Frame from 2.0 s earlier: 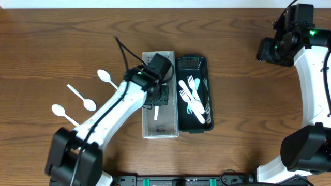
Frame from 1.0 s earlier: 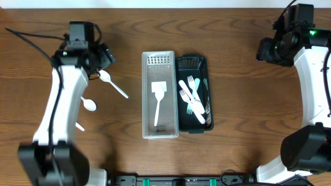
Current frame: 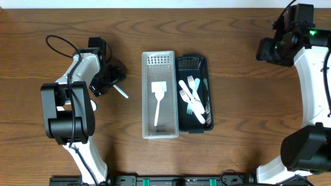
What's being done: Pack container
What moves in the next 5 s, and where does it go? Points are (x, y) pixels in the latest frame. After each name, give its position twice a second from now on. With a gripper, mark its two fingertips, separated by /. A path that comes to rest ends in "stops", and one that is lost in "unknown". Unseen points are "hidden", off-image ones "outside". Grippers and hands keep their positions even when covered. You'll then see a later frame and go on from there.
white plastic spoon: (112, 83) (112, 83) (110, 85) (109, 86) (113, 83) (134, 83) (158, 96) (164, 102) (168, 101) stops
robot's left gripper: (103, 92)/(121, 81) (103, 93)/(120, 82) (103, 94)/(118, 85) (109, 90)/(111, 89) (110, 94)/(110, 93) (139, 78)/(139, 78) (154, 97)/(158, 98) (147, 92)/(158, 94) (60, 88)/(82, 69) (68, 102)/(84, 84) (78, 107)/(94, 90)

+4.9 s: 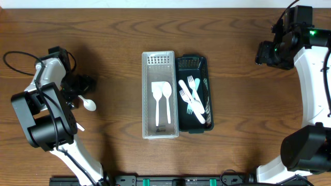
white plastic spoon: (83, 98) (83, 98) (83, 98) (84, 98) (86, 100) (87, 102) (112, 92) (147, 97) (157, 105) stops
robot's left gripper: (77, 107)/(93, 90) (79, 108)/(95, 92) (84, 104)/(92, 96) (86, 102)/(90, 98) (87, 101)/(88, 100) (89, 102)/(89, 102) (111, 85)/(111, 85) (153, 94)/(154, 94) (148, 98)/(158, 99) (52, 98)/(73, 81) (44, 119)/(59, 98)

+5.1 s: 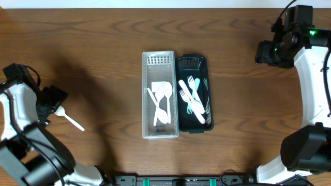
white plastic spoon: (67, 117) (67, 117) (67, 117) (67, 117) (84, 110) (119, 97) (149, 96) (155, 102) stops
robot's left gripper: (50, 120)/(64, 100) (59, 124)/(74, 107) (63, 123)/(74, 110) (67, 118)/(70, 116) (71, 118)/(71, 118) (106, 85)/(107, 85) (156, 93)/(157, 93) (155, 93)/(163, 94) (115, 70)/(142, 70) (70, 65)/(98, 56) (70, 82)/(100, 74)
robot's right gripper: (256, 57)/(273, 61) (256, 57)/(273, 61) (256, 57)/(273, 61) (256, 57)/(273, 61) (256, 57)/(273, 61) (256, 57)/(274, 60) (256, 57)/(274, 61) (254, 57)/(276, 62) (252, 38)/(279, 42) (248, 28)/(276, 31) (256, 58)/(286, 63)

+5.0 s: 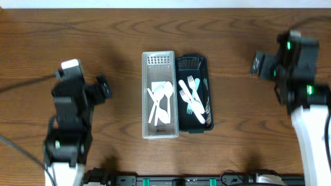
robot's left gripper: (70, 82)/(100, 74) (71, 108)/(101, 101) (74, 118)/(103, 112) (76, 126)/(105, 120) (76, 127)/(105, 120) (77, 127)/(105, 120) (77, 127)/(105, 120) (77, 127)/(105, 120) (74, 130)/(103, 124) (86, 107)/(115, 108) (97, 104)/(125, 109)
robot's right gripper: (256, 58)/(286, 63) (251, 112)/(281, 116) (249, 129)/(278, 134) (250, 129)/(279, 134) (252, 122)/(284, 122) (243, 103)/(273, 101) (240, 105)/(270, 102) stops

